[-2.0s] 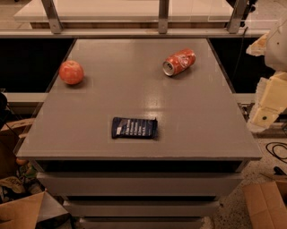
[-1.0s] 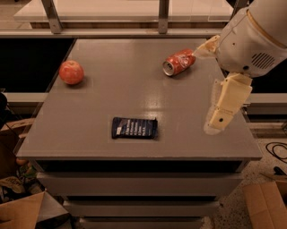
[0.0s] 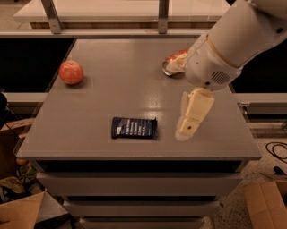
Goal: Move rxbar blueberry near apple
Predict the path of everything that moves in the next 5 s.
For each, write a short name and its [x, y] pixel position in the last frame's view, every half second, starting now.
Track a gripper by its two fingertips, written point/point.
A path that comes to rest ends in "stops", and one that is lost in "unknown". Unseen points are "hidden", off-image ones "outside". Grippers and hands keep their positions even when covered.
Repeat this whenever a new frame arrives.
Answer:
dark blue rxbar blueberry: [135, 128] [135, 128] [135, 128] [135, 128] [135, 128] [135, 128] [135, 128] [135, 128] [135, 128] [135, 126] [138, 119]
robot gripper with cream fingers: [181, 138]/[167, 68] [160, 147]/[149, 82] [144, 152]/[135, 90] [134, 154]/[127, 95] [132, 156]/[126, 98] [137, 155]/[129, 99] [140, 153]/[131, 99] [138, 150]/[130, 101] [134, 141]/[129, 108] [133, 136]/[129, 113] [135, 129]/[131, 109]

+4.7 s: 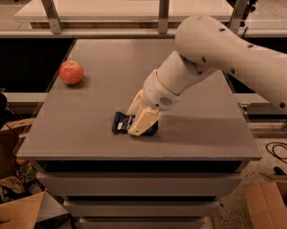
dark blue rxbar blueberry: [135, 125] [139, 117] [143, 109] [142, 104] [141, 99] [129, 92] [117, 85] [112, 80] [110, 78] [107, 77] [106, 77]
robot gripper with cream fingers: [133, 134]/[129, 114] [137, 126]/[132, 106] [140, 119]/[135, 98] [139, 114]/[134, 93] [139, 109]/[133, 89] [127, 101]/[121, 83] [116, 93]/[109, 76] [110, 87]/[104, 71] [108, 85]/[103, 70] [105, 84]/[101, 69] [104, 84]/[100, 69]

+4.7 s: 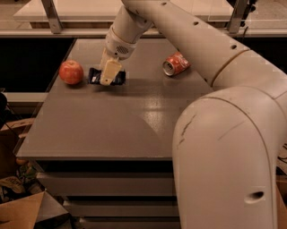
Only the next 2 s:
robot gripper with cream fingers: [104, 85]/[101, 69] [103, 84]/[100, 69] [102, 83]/[99, 68] [102, 85]/[99, 64] [105, 92]/[102, 52]

